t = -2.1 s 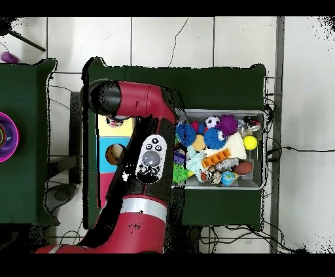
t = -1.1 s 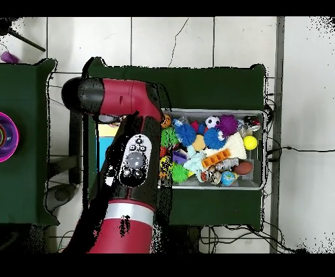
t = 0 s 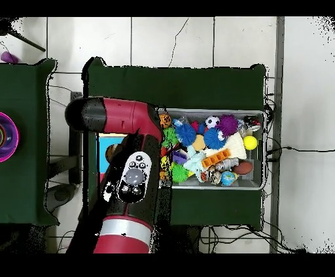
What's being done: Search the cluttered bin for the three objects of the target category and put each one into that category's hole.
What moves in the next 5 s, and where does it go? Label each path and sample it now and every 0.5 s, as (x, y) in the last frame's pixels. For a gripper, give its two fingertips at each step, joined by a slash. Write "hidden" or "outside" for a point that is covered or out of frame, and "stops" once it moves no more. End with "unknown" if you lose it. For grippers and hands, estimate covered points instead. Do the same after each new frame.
gripper: (126, 105)/(126, 105) (127, 107)/(127, 107) (116, 117)/(116, 117) (112, 122)/(112, 122) (120, 114)/(120, 114) (127, 112)/(127, 112) (127, 112)/(127, 112) (123, 120)/(123, 120) (115, 122)/(115, 122) (116, 121)/(116, 121) (119, 124)/(119, 124)

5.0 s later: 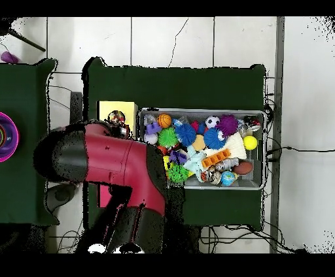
pink cup: hidden hidden hidden hidden hidden hidden (1, 175) (3, 173) (6, 171) stops
gripper: (120, 124)/(120, 124) (129, 124)/(129, 124) (130, 125)/(130, 125) (130, 126)/(130, 126) (130, 126)/(130, 126) (130, 124)/(130, 124) (129, 114)/(129, 114) (129, 102)/(129, 102) (126, 97)/(126, 97) stops

